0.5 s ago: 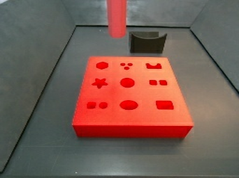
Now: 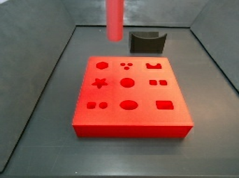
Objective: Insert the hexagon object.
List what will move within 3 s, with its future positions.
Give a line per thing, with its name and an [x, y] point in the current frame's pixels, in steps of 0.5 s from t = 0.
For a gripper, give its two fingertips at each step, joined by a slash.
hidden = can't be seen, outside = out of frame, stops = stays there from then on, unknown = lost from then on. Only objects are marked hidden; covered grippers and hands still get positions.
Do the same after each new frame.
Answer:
red hexagonal peg: [115, 13] [112, 21] [109, 28] [101, 36] [99, 38] [102, 47] [102, 53]
gripper: outside outside [116, 14]/[101, 12] [107, 25]/[93, 23] [105, 28]/[91, 25] [108, 39]/[95, 36] [109, 47]/[96, 44]

